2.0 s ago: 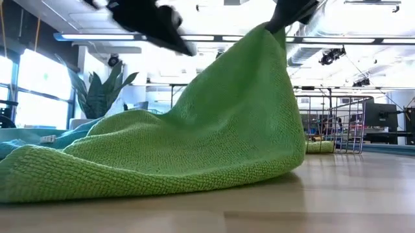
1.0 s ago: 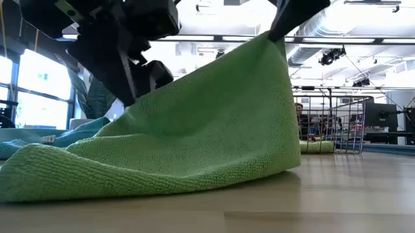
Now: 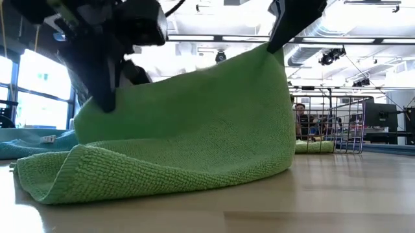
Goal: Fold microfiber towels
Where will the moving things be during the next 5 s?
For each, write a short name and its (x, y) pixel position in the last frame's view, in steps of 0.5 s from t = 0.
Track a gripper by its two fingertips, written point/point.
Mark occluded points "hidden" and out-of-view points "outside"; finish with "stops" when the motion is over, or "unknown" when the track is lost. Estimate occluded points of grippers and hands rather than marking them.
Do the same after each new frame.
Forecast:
green microfiber towel: (182, 133) (165, 100) (204, 74) (213, 68) (213, 71) (196, 65) (191, 75) (189, 95) (186, 130) (174, 151) (172, 148)
robot's left gripper: (111, 100)/(110, 100) (132, 3)/(132, 3) outside outside outside outside outside outside (48, 104)/(48, 104) (87, 125)/(87, 125) (109, 122)/(109, 122)
robot's right gripper: (269, 53)/(269, 53) outside outside outside outside outside outside (362, 3)/(362, 3) (302, 108)/(302, 108) (267, 122)/(267, 122) (257, 124)/(257, 124)

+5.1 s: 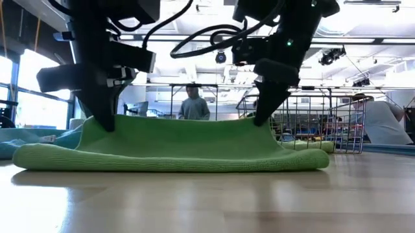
green microfiber towel: (174, 148) (175, 154) (175, 157) (181, 158) (186, 158) (190, 158) (194, 158) (211, 158) (271, 152) (331, 140) (322, 133)
robot's left gripper: (111, 123)/(111, 123) (122, 117)/(117, 122) (102, 128)/(86, 132) (92, 158)/(83, 162) (85, 160)/(76, 163) (96, 159)/(89, 162) (103, 157)/(96, 160) (112, 151)/(106, 153) (115, 143)/(108, 146) stops
robot's right gripper: (257, 125)/(257, 125) (267, 128)/(269, 126) (272, 136)/(270, 134) (300, 140)/(298, 136) (290, 133)/(295, 139) (279, 149)/(291, 162) (274, 149)/(283, 159) (287, 160)/(288, 160) (348, 152)/(348, 152) (334, 86)/(334, 86) (290, 112)/(290, 112)

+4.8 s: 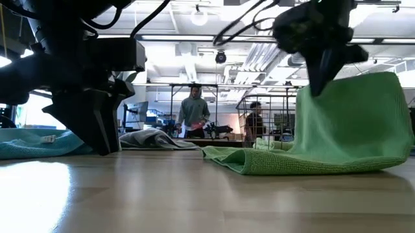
green microfiber towel: (331, 133) (312, 133) (294, 142) (289, 153) (289, 154) (284, 157) (280, 160) (285, 168) (283, 167) (268, 160) (269, 157)
robot's left gripper: (113, 143)/(105, 146) (114, 142)/(105, 146) (114, 142)/(105, 146) (114, 142)/(104, 146) (182, 100)/(173, 103) (237, 136)/(236, 140) (204, 166)/(202, 166) (215, 128)/(212, 125) (214, 141)/(206, 143) (181, 166)/(173, 166) (197, 147)/(195, 146)
robot's right gripper: (312, 99)/(312, 99) (265, 113)/(265, 113) (239, 128)/(239, 128) (225, 121)/(233, 125) (263, 107)/(276, 115) (300, 140)/(319, 142) (324, 147)/(333, 140) (313, 124)/(320, 117) (321, 128)/(340, 136) (329, 163)/(340, 158) (320, 117)/(323, 112)

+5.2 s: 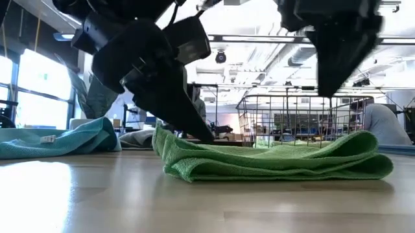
green microfiber towel: (272, 159) (272, 159) (272, 160) (272, 161) (272, 161) (262, 159) (257, 158) (259, 154) (262, 112) (262, 94) (260, 98)
robot's left gripper: (210, 134)/(207, 133) (198, 143)/(194, 143) (200, 141)/(198, 141) (201, 141)/(199, 141) (202, 140)/(202, 139) (219, 124)/(221, 122) (219, 124)/(221, 122) (213, 101)/(214, 98) (164, 78)/(160, 76) (156, 82)/(152, 82) (157, 82)/(153, 83)
robot's right gripper: (325, 100)/(332, 101) (328, 128)/(343, 145) (348, 144)/(360, 155) (339, 143)/(366, 166) (311, 146)/(340, 174) (292, 146)/(313, 170) (291, 163)/(301, 174) (294, 154)/(294, 154) (279, 77)/(279, 77) (245, 32)/(245, 32) (274, 86)/(274, 86)

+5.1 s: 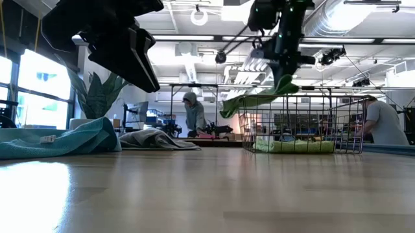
green microfiber towel: (259, 98) (290, 130) (292, 131) (294, 135) (296, 139) stops
blue microfiber towel: hidden hidden hidden hidden hidden hidden hidden hidden (282, 142) (254, 150) (254, 150)
robot's left gripper: (157, 83)/(153, 83) (158, 83)/(154, 84) (159, 84)/(155, 85) (163, 87)/(161, 88) (165, 88)/(163, 89) (162, 85)/(160, 86) (159, 84)/(156, 83) (159, 84)/(157, 84) (179, 66)/(178, 64) (188, 58)/(185, 57) (175, 82)/(171, 83)
robot's right gripper: (279, 91)/(279, 91) (302, 114)/(302, 114) (303, 115)/(307, 114) (306, 83)/(313, 81) (392, 60)/(394, 67) outside outside outside (257, 101)/(257, 101) (234, 89)/(239, 92) (311, 123)/(303, 122)

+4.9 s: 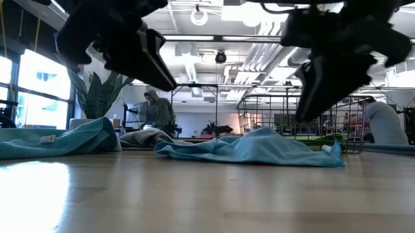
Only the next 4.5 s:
blue microfiber towel: (254, 150) (254, 150) (254, 150) (254, 150) (257, 136) (248, 126) (244, 128) (243, 129) (252, 120) (262, 111)
robot's left gripper: (175, 81)/(171, 83) (176, 81)/(172, 82) (176, 80)/(172, 81) (175, 81)/(171, 81) (193, 82)/(187, 84) (228, 53)/(227, 53) (227, 46)/(228, 48) (226, 61)/(228, 62) (215, 118)/(216, 123) (197, 136)/(197, 143)
robot's right gripper: (303, 122)/(297, 122) (322, 153)/(314, 149) (324, 175)/(317, 169) (313, 170)/(313, 169) (267, 94)/(267, 94) (234, 52)/(234, 52) (243, 71)/(243, 71) (237, 72)/(237, 72) (238, 68)/(238, 68) (252, 14)/(252, 14)

